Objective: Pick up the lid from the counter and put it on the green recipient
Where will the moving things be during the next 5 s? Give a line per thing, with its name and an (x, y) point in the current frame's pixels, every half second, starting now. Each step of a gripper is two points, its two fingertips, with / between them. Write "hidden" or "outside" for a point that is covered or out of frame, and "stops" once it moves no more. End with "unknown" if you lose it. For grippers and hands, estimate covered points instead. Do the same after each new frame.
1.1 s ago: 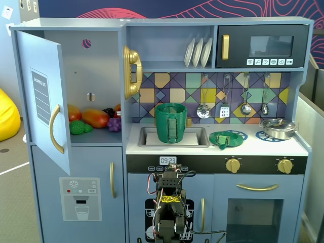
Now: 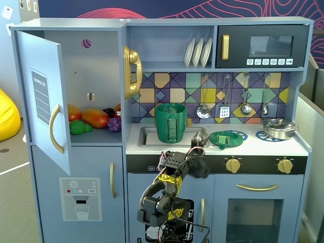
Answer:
green lid: (226, 139) (226, 139) (226, 139) (227, 135) (228, 130) (206, 112) (179, 97) (170, 101) (171, 106) stops
black robot gripper: (199, 155)/(204, 155) (208, 143)/(220, 144) (217, 140)/(229, 141) (220, 135)/(230, 136) (221, 129)/(229, 130) (201, 112)/(208, 112) (176, 99)/(184, 99) (169, 102)/(177, 102) (169, 106)/(179, 106) (169, 105)/(182, 105) (169, 110)/(181, 110)

